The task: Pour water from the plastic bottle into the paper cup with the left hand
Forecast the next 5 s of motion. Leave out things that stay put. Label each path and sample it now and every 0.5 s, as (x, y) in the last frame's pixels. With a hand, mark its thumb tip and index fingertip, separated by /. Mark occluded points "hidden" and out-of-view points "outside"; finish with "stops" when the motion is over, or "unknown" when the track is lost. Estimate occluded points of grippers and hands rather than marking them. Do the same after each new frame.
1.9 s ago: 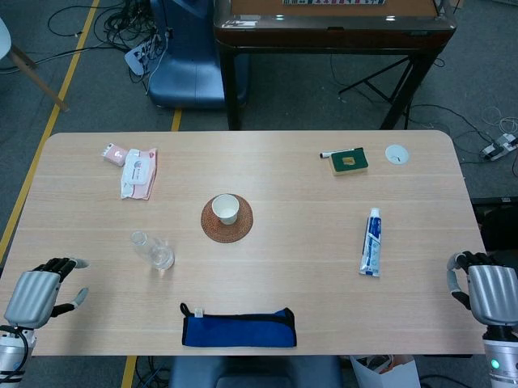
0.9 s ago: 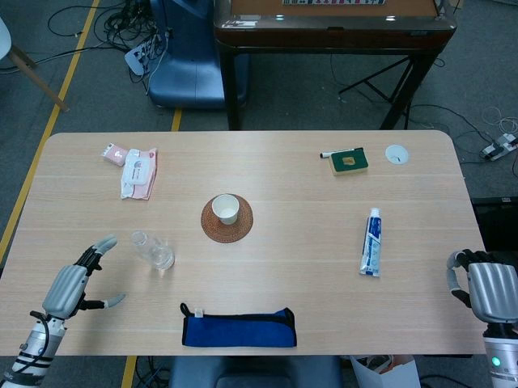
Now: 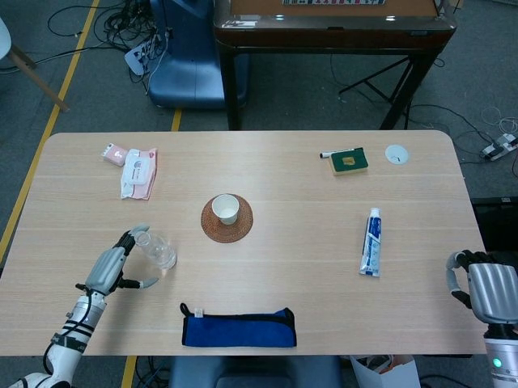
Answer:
clear plastic bottle: (157, 250) (162, 250) (163, 250) (167, 251) (172, 255) (175, 253) (179, 242) (183, 234) (183, 227) (178, 221) (175, 218)
left robot hand: (158, 279)/(149, 226) (170, 269)/(159, 223) (175, 264)/(160, 219) (182, 263)/(170, 225) (189, 262)/(178, 239) (195, 259)/(184, 240) (199, 248)/(190, 229) (199, 240)/(191, 225) (194, 237)/(188, 224) (187, 233)/(182, 220) (183, 230)/(179, 217)

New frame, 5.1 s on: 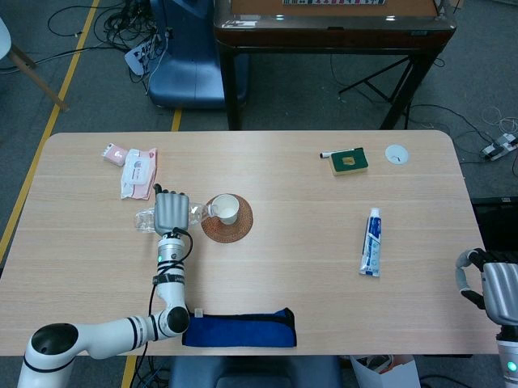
clear plastic bottle: (175, 217) (174, 217) (175, 216) (178, 214) stops
left robot hand: (183, 230)/(179, 217) (181, 230)/(178, 217) (181, 229)/(179, 217) (182, 227)/(181, 215) (184, 224)/(183, 213) (184, 222)/(183, 211) (183, 221)/(182, 210) (183, 222)/(182, 210) (184, 222)/(182, 210) (191, 221)/(185, 209) (193, 220)/(182, 206)

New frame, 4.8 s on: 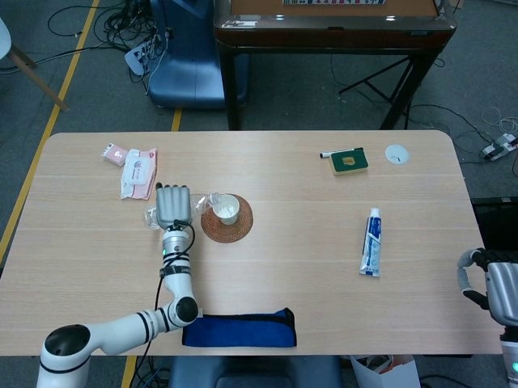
clear plastic bottle: (180, 210) (176, 213) (170, 217) (165, 222) (163, 227) stops
left robot hand: (193, 220)/(183, 206) (194, 219)/(182, 205) (189, 220)/(177, 206) (183, 224)/(170, 211) (180, 228)/(168, 215) (181, 232)/(170, 216) (180, 233)/(167, 203) (174, 233)/(154, 191) (161, 238)/(143, 198) (140, 258)/(126, 213) (121, 278)/(116, 252)

